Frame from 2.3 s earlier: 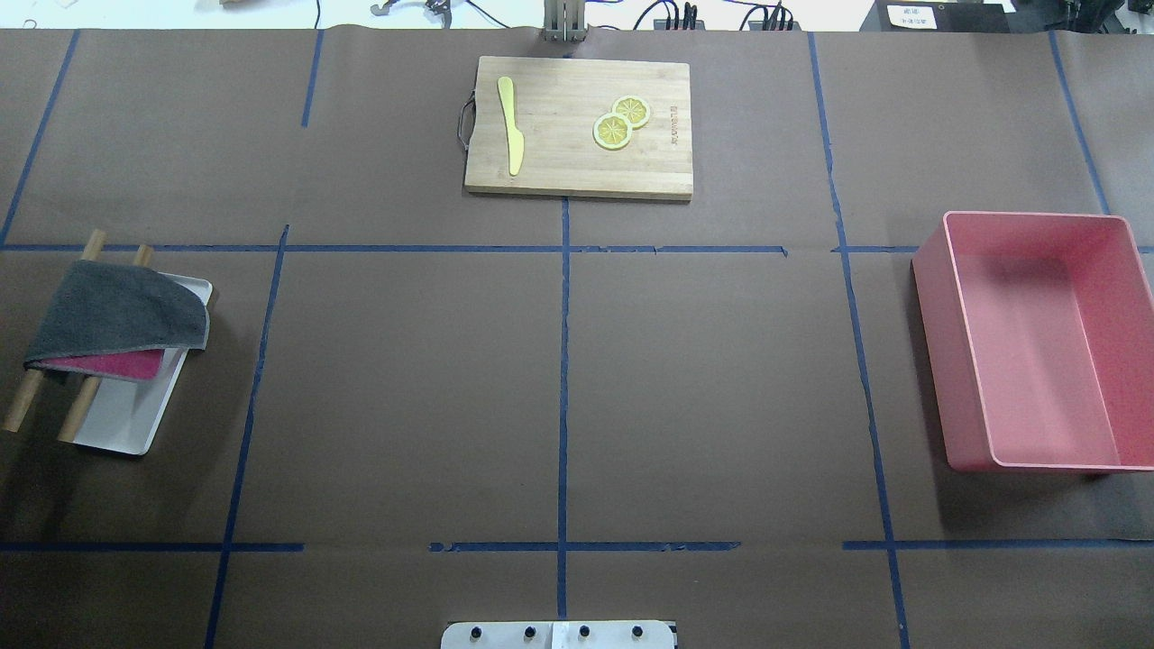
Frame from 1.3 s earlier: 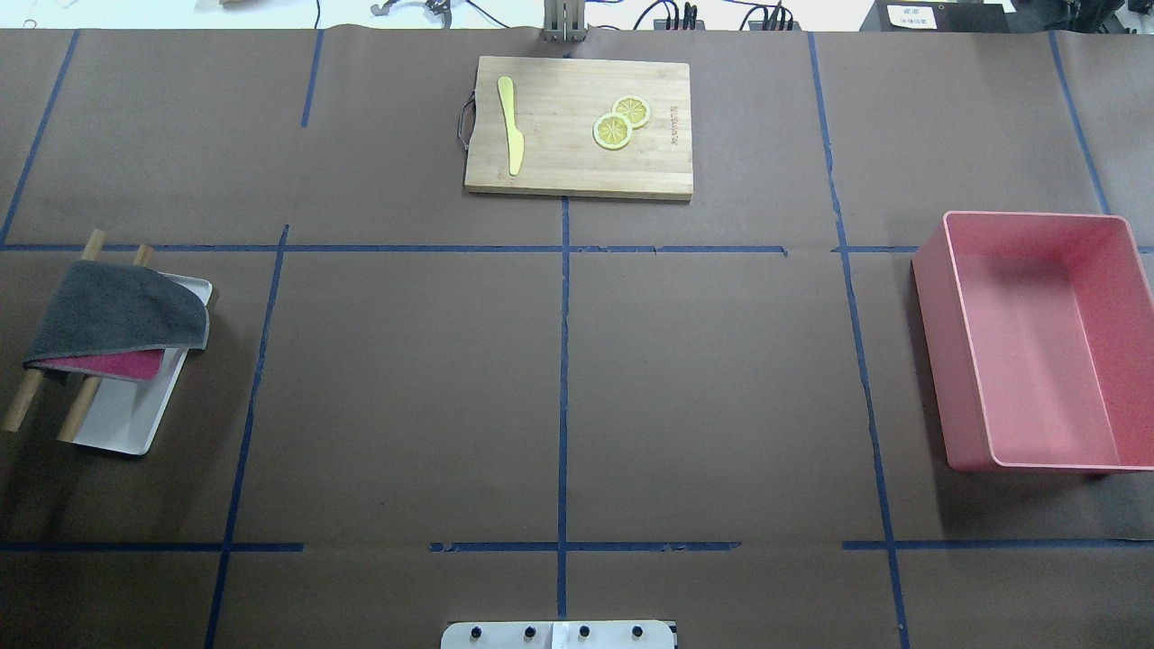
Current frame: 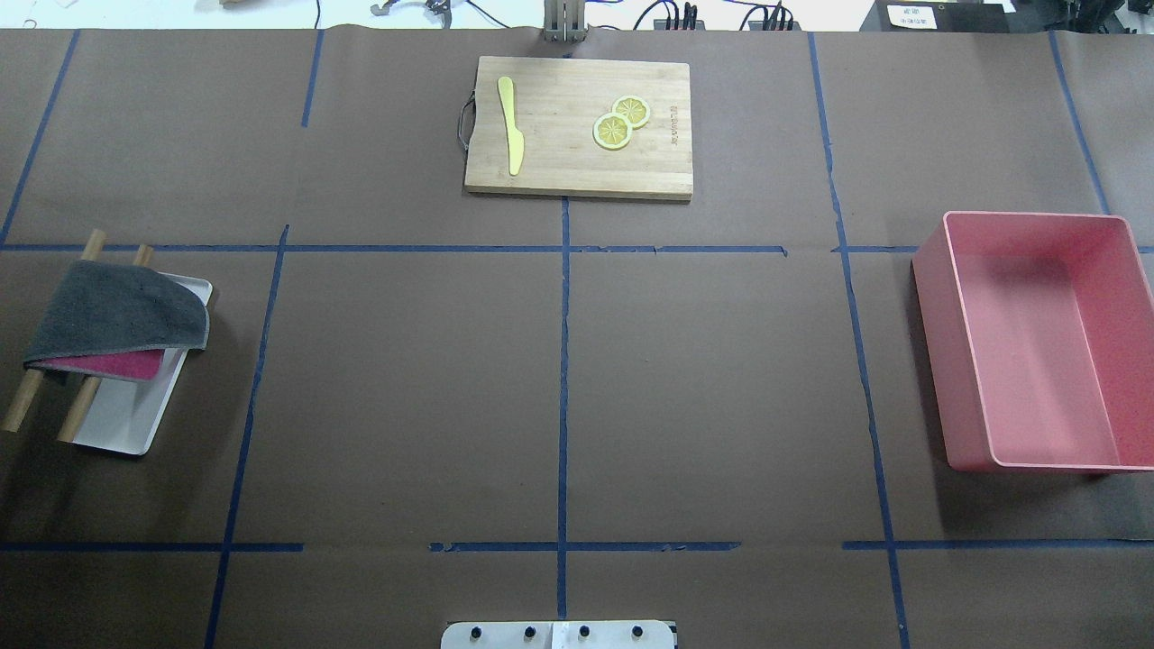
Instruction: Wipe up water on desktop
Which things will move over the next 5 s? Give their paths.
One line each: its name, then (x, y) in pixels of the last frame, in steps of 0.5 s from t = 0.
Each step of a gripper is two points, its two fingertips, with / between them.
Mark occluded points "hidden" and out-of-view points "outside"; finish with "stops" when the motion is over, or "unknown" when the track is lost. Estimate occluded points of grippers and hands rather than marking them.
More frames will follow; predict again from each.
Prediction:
grey and pink cloth: (117, 319) (117, 319) (117, 319) (117, 319) (117, 319) (116, 318) (114, 314) (135, 286) (325, 294) (470, 324) (547, 307)
robot's left gripper: outside outside outside/(44, 302) (19, 285)/(84, 302) (39, 292)/(89, 305) (62, 299)/(75, 302) (70, 295)/(73, 296) (154, 255)/(157, 255) (389, 294)/(391, 294) (504, 286)/(507, 285) (562, 253)/(564, 251)
robot's right gripper: outside outside outside outside outside outside outside (1130, 278)/outside (977, 274)/(1023, 255) (842, 269)/(892, 254) (715, 278)/(769, 260)

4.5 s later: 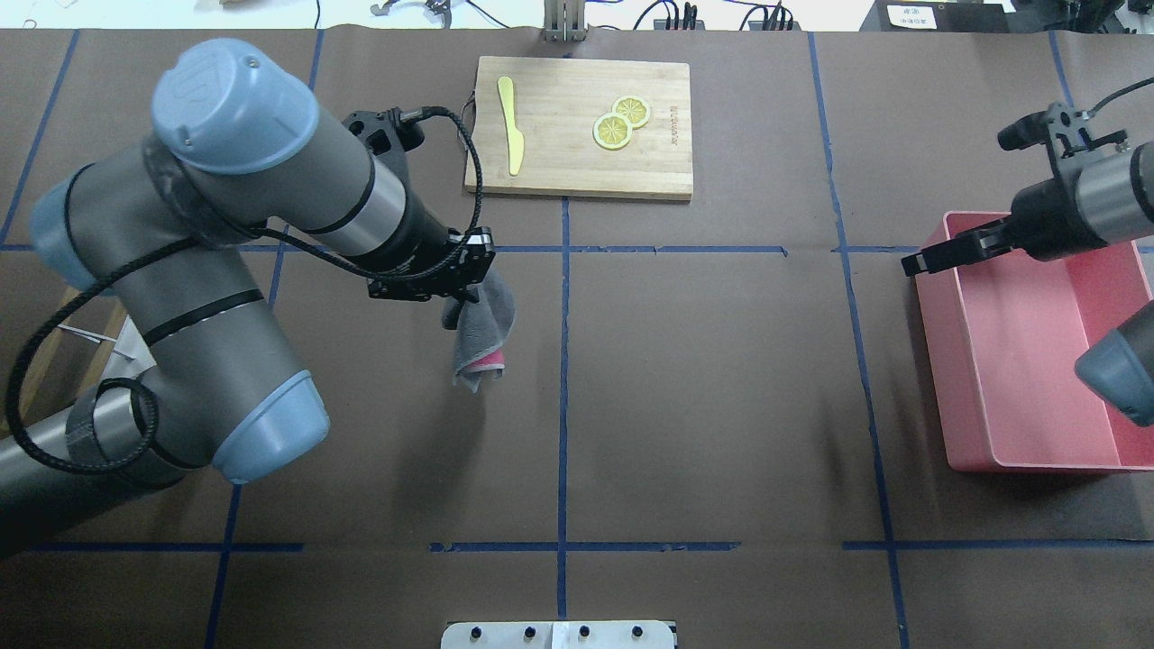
grey and pink cloth: (481, 326) (553, 305) (624, 285) (635, 282) (641, 280) (642, 283) (638, 286) (643, 322) (665, 313) (721, 330) (778, 355)
robot's left gripper: (509, 285)/(512, 283) (567, 250)/(569, 248) (611, 241)/(613, 239) (620, 240)/(621, 238) (622, 240)/(624, 237) (625, 240)/(626, 238) (625, 244)/(629, 237) (616, 256)/(634, 227) (601, 259)/(634, 212) (540, 250)/(578, 201) (455, 222)/(496, 179)
robot's right gripper: (831, 269)/(881, 254) (706, 279)/(761, 261) (619, 316)/(678, 290) (589, 342)/(650, 313) (596, 320)/(660, 293) (597, 320)/(661, 292) (604, 314)/(640, 299) (624, 305)/(627, 303) (649, 305)/(652, 303) (762, 337)/(766, 336) (756, 384)/(760, 383)

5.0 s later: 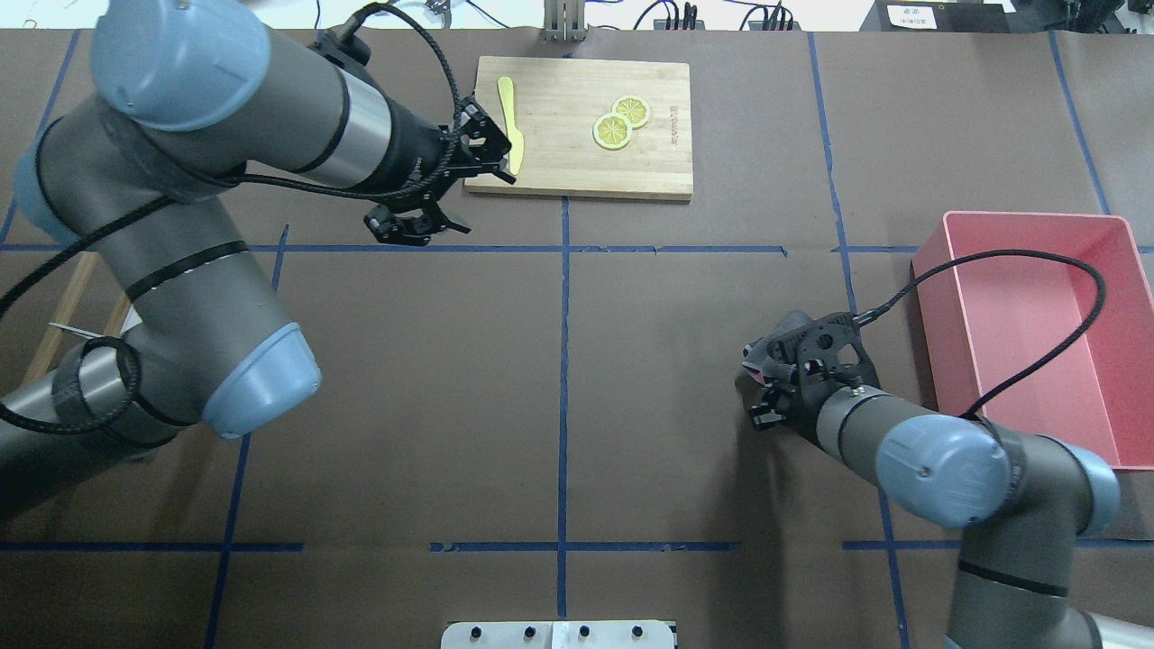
grey and pink cloth: (783, 353) (719, 377) (657, 400) (691, 401) (721, 402) (653, 397) (657, 382) (715, 375) (730, 376) (745, 333) (767, 293)
robot's left gripper: (466, 224)/(507, 179) (299, 203)/(351, 175) (154, 182)/(223, 171) (40, 176)/(118, 179) outside/(60, 189) outside/(32, 204) outside/(28, 205) outside/(27, 205) outside/(23, 206) outside/(12, 210) outside/(6, 210)
robot's right gripper: (764, 382)/(767, 381) (637, 411)/(641, 409) (687, 402)/(690, 402) (798, 400)/(801, 399) (695, 413)/(698, 412) (583, 407)/(587, 406) (706, 395)/(709, 394) (768, 389)/(771, 388) (656, 395)/(659, 394) (649, 345)/(653, 345) (828, 273)/(832, 272)

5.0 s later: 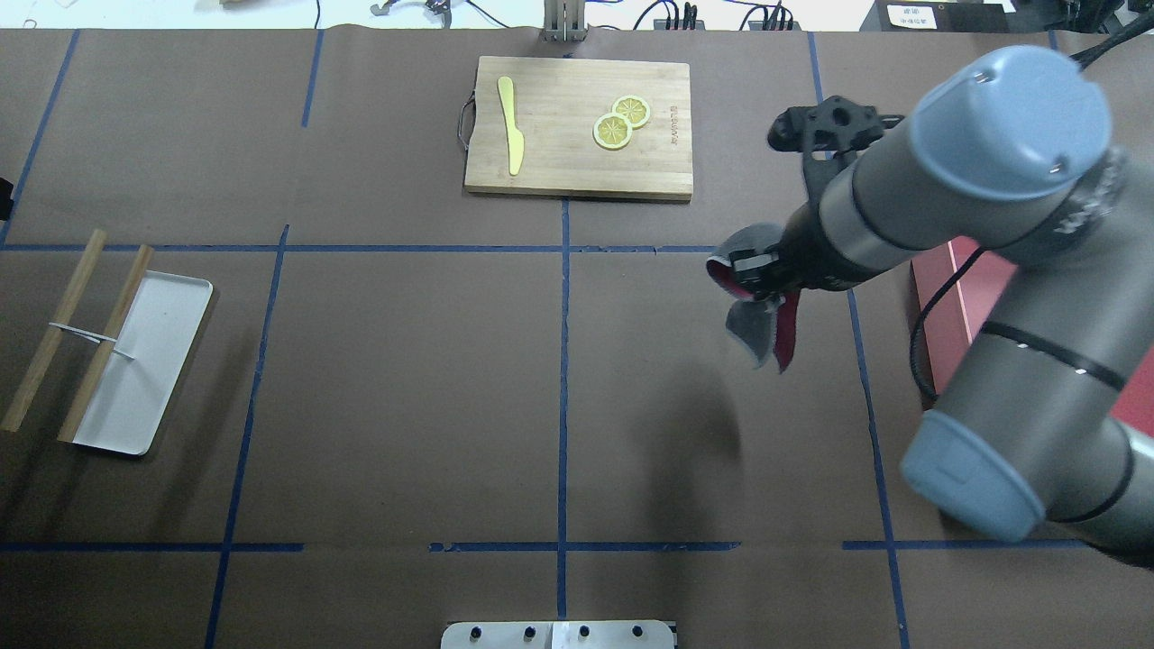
grey and pink cloth: (759, 292) (880, 300) (1001, 308) (1048, 327) (1019, 352) stops
robot's left gripper: outside/(6, 210) outside/(8, 212) outside/(8, 212) outside/(9, 212) outside outside outside outside outside outside outside
robot's right gripper: (812, 276)/(817, 276) (1054, 277)/(1058, 276) (1088, 308)/(1091, 307) (1056, 329)/(1080, 322) (1064, 297)/(1136, 278) outside outside outside outside outside outside

